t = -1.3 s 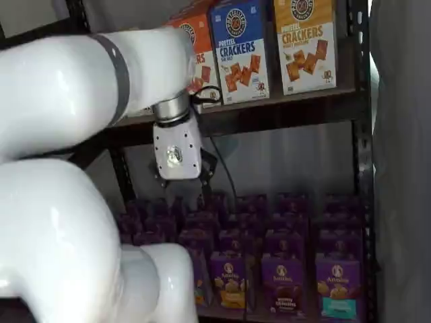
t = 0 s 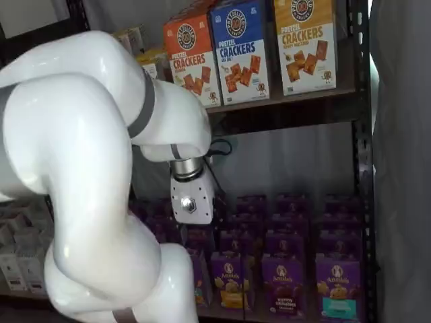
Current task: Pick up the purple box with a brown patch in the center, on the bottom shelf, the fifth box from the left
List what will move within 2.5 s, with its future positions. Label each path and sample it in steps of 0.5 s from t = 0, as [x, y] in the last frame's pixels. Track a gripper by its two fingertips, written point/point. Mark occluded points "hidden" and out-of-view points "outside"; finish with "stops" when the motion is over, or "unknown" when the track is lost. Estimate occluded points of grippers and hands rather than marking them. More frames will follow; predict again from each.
gripper: [188, 240]/[218, 241] [201, 264]/[230, 265] [213, 281]/[242, 282] [221, 285]/[248, 287] [228, 281]/[254, 282] [239, 271]/[264, 271]

